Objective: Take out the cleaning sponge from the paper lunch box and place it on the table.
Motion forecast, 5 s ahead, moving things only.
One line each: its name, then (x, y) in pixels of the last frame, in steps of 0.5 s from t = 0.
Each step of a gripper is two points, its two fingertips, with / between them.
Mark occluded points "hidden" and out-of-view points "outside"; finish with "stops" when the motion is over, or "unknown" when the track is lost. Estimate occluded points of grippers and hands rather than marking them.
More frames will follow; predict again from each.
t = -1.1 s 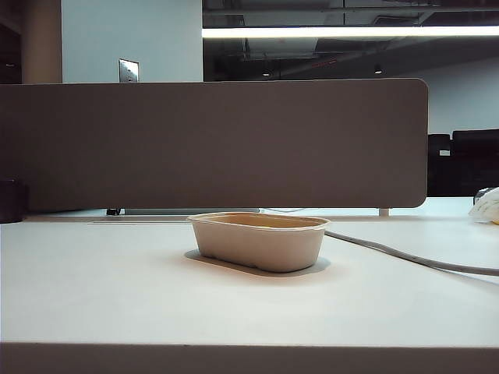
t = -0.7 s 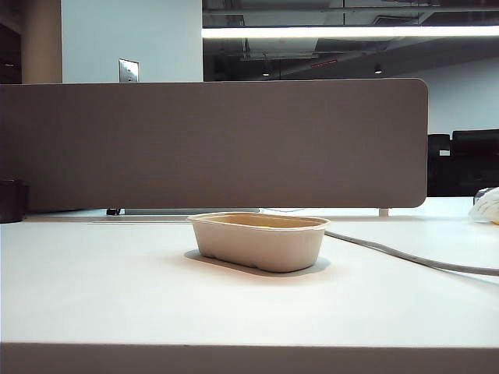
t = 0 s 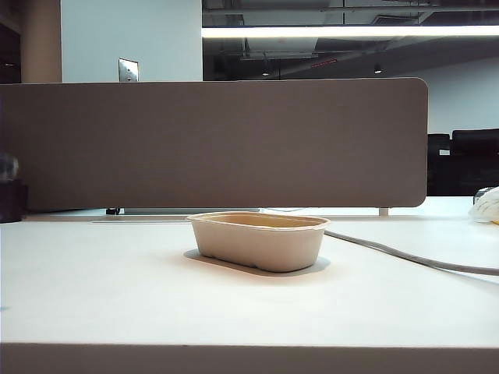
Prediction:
yellow and green sponge: (260, 243) (260, 243) (260, 243) (260, 243) (257, 240) (255, 238) (247, 198) (323, 173) (409, 251) (394, 280) (394, 280)
robot's left gripper: (6, 166)/(6, 166) outside (1, 112)/(1, 112) (0, 115)/(0, 115) (0, 116)/(0, 116) outside outside outside outside outside outside
robot's right gripper: outside outside (344, 86)/(356, 101) (237, 192)/(277, 202) (233, 219)/(272, 222) (248, 247)/(266, 245) (247, 201)/(250, 201) (331, 154)/(335, 155) (398, 240)/(419, 238) (368, 249)/(432, 243) (402, 29)/(405, 31)

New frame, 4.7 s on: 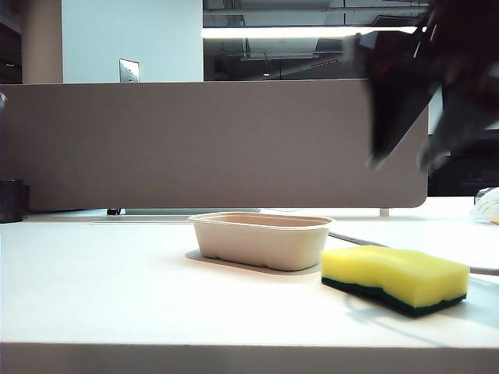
robot's right gripper: (370, 166)/(420, 172) outside outside outside (451, 2)/(455, 3) outside outside outside outside outside outside

